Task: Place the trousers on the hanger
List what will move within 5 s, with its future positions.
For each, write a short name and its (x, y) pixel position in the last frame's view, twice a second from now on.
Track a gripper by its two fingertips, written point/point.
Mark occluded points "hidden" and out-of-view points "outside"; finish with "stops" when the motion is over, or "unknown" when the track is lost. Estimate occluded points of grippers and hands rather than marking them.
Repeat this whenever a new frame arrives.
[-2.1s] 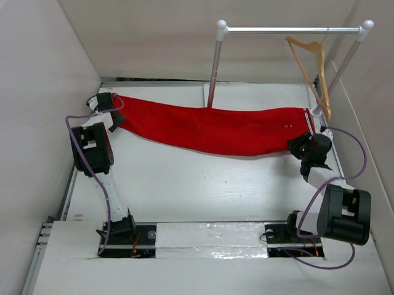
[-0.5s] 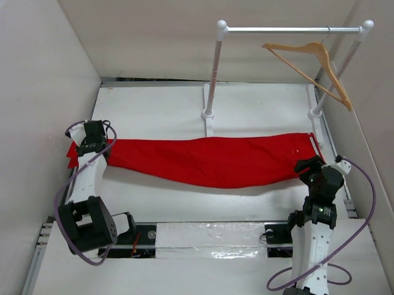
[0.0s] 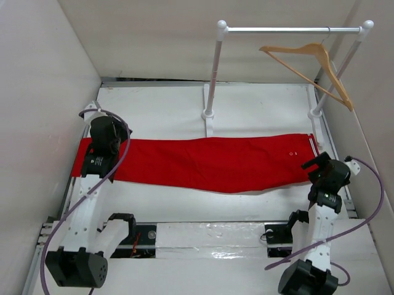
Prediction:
red trousers: (199, 163) (199, 163) (197, 162) (193, 159) (210, 156) (229, 158) (217, 165) (183, 175) stops
robot's left gripper: (124, 124)/(124, 124) (184, 143)/(184, 143) (194, 160)/(194, 160) (189, 175)/(189, 175) (212, 174)/(212, 174) (257, 171)/(260, 171) (152, 120)/(156, 118) (112, 133)/(117, 130) (162, 151)/(167, 149) (170, 160)/(175, 158) (178, 142)/(180, 141)
robot's right gripper: (309, 162)/(322, 179) (313, 166)/(320, 179) (302, 149)/(302, 150) (259, 139)/(260, 139) (283, 107)/(284, 107) (286, 100)/(287, 100) (207, 105)/(208, 104) (130, 182)/(145, 167) (204, 161)/(204, 161) (239, 174)/(239, 174) (251, 132)/(251, 132)

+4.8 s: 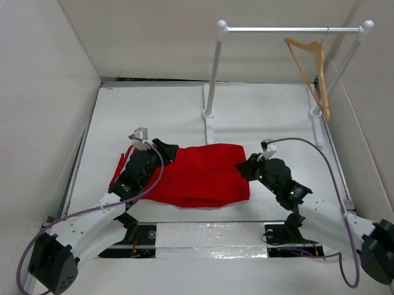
wooden hanger: (313, 72) (313, 72) (313, 72) (315, 72) (319, 71) (307, 83) (292, 98) (269, 129) (261, 139) (262, 141) (256, 150)
robot's left gripper: (171, 147)/(175, 145) (184, 141)/(184, 141) (194, 146)/(194, 146) (194, 148)/(194, 148) (194, 148)/(194, 148) (192, 148)/(195, 149) (193, 148)/(198, 149) (246, 134)/(254, 137) (262, 127)/(274, 129) (257, 124)/(266, 125) (253, 133)/(254, 133)
robot's right gripper: (237, 163)/(238, 163) (262, 126)/(262, 126) (311, 78)/(334, 84) (312, 90)/(332, 93) (319, 89)/(322, 90) (317, 80)/(321, 80) (293, 116)/(296, 117) (271, 149)/(274, 149) (264, 154)/(267, 154) (261, 156)/(264, 156) (255, 157)/(272, 157)

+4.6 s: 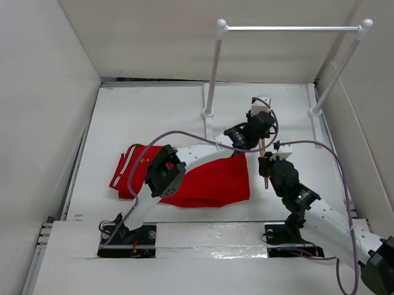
red trousers: (183, 175) (183, 175) (183, 175) (184, 175) (185, 174) (203, 172) (214, 170) (215, 169) (215, 168) (219, 165) (221, 165)
wooden hanger: (262, 141) (255, 152) (247, 163) (242, 169) (239, 168) (224, 169) (211, 170) (206, 170) (209, 167) (215, 161) (217, 159)
robot's left gripper: (260, 124)/(264, 125) (247, 139)/(249, 139) (241, 158)/(242, 158) (237, 158)/(238, 157) (234, 157)/(235, 157) (218, 157)/(219, 156) (202, 160)/(203, 159) (203, 158)/(204, 158) (204, 156)/(205, 156) (211, 150)/(212, 150) (214, 148)/(216, 149)
robot's right gripper: (260, 157)/(264, 157) (255, 155)/(274, 155) (258, 158)/(258, 158) (243, 167)/(250, 166) (243, 165)/(243, 165) (262, 155)/(262, 155) (276, 153)/(276, 153) (275, 154)/(275, 154) (266, 147)/(283, 149) (231, 170)/(234, 167) (208, 178)/(216, 174)

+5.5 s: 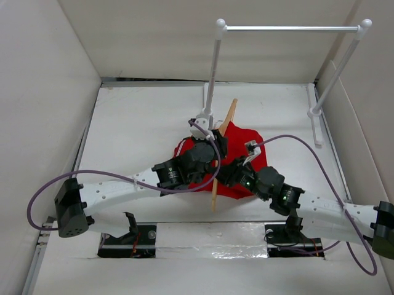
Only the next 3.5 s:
red trousers: (222, 162) (234, 152) (270, 129) (276, 105) (283, 103) (288, 102) (287, 101) (285, 100)
wooden hanger: (222, 149) (241, 137) (272, 110) (282, 86) (287, 77) (293, 75) (295, 77) (295, 77)
robot's left gripper: (220, 137)/(225, 137) (230, 104)/(246, 106) (196, 122)/(209, 124) (174, 140)/(186, 141) (174, 148)/(187, 149) (177, 151)/(189, 152) (174, 150)/(187, 151) (173, 149)/(187, 150)
robot's right gripper: (209, 169)/(212, 167) (227, 148)/(229, 148) (265, 108)/(265, 109) (277, 79)/(277, 80) (277, 74)/(278, 76) (287, 70)/(288, 73) (290, 77)/(291, 79) (298, 71)/(309, 78)

